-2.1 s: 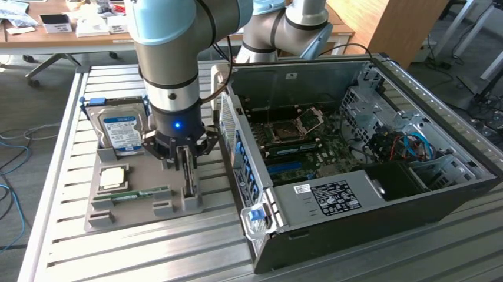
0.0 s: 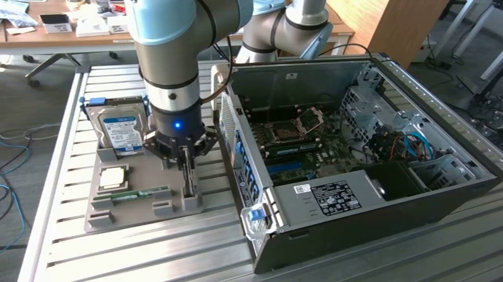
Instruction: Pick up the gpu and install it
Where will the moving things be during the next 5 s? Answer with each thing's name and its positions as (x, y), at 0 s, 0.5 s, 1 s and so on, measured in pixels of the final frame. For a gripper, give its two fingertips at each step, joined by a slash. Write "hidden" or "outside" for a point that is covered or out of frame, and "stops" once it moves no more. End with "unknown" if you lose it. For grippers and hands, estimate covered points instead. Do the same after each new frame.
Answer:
graphics card: (188, 170) (188, 170) (188, 170) (188, 170) (188, 170) (188, 169) (188, 167) (187, 164) (186, 160) (185, 155) (185, 151)
gripper: (192, 167)/(180, 168) (191, 167)/(182, 168) (191, 167)/(182, 168) (191, 167)/(182, 168) (191, 167)/(182, 168) (191, 167)/(182, 168) (190, 164)/(182, 165) (190, 161)/(181, 162) (190, 156)/(181, 158) (189, 152)/(180, 153) (189, 148)/(179, 149)

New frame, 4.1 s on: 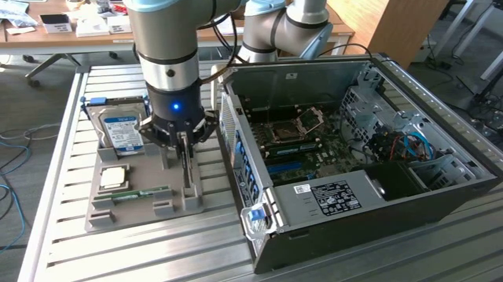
graphics card: (186, 159) (185, 155) (184, 150) (184, 146) (183, 140) (182, 135) (182, 131) (181, 126) (181, 120) (180, 116) (180, 112)
gripper: (189, 156)/(180, 157) (189, 151)/(180, 153) (189, 147)/(179, 148) (188, 141)/(178, 142) (188, 136)/(178, 137) (187, 131)/(177, 132) (187, 126)/(176, 127) (186, 121)/(176, 122) (186, 115)/(175, 116) (185, 110)/(174, 111) (185, 106)/(174, 107)

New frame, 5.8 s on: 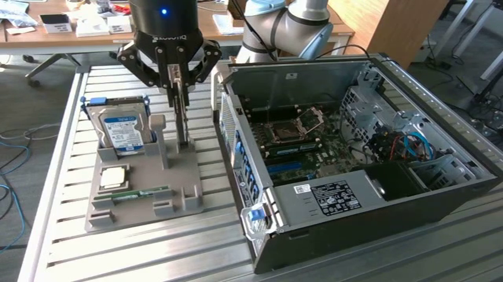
graphics card: (179, 108) (179, 108) (179, 108) (179, 106) (179, 103) (178, 103) (180, 102) (185, 100) (192, 99) (199, 98) (205, 98)
gripper: (184, 103)/(173, 104) (184, 103)/(173, 104) (184, 103)/(173, 104) (184, 101)/(173, 102) (184, 98)/(173, 98) (184, 97)/(173, 98) (185, 97)/(174, 98) (190, 96)/(179, 97) (196, 96)/(185, 97) (203, 95)/(192, 96) (209, 95)/(198, 95)

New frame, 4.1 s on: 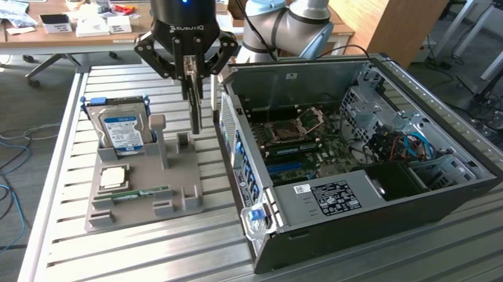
graphics card: (193, 99) (200, 98) (207, 97) (212, 96) (218, 95) (223, 93) (228, 91) (238, 90) (249, 90) (261, 89) (272, 88)
gripper: (198, 96)/(187, 97) (204, 95)/(193, 96) (210, 95)/(199, 95) (218, 94)/(207, 95) (220, 91)/(210, 92) (224, 89)/(213, 90) (230, 87)/(220, 88) (240, 86)/(229, 87) (250, 85)/(240, 86) (262, 84)/(252, 85) (274, 83)/(264, 84)

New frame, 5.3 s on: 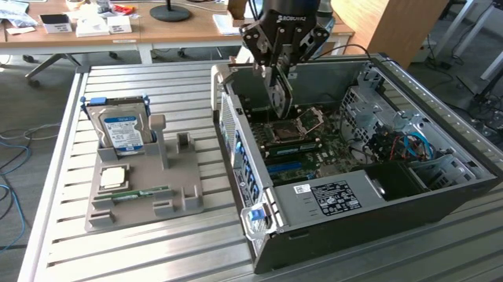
graphics card: (279, 88) (289, 87) (299, 86) (308, 84) (317, 83) (325, 82) (333, 82) (341, 81) (349, 80) (353, 79) (356, 79)
gripper: (280, 83)/(270, 84) (290, 82)/(280, 83) (300, 81)/(291, 82) (309, 80)/(300, 81) (318, 80)/(309, 80) (326, 79)/(318, 79) (335, 78)/(326, 79) (345, 77)/(336, 78) (352, 77)/(344, 77) (355, 76)/(347, 77) (360, 76)/(352, 77)

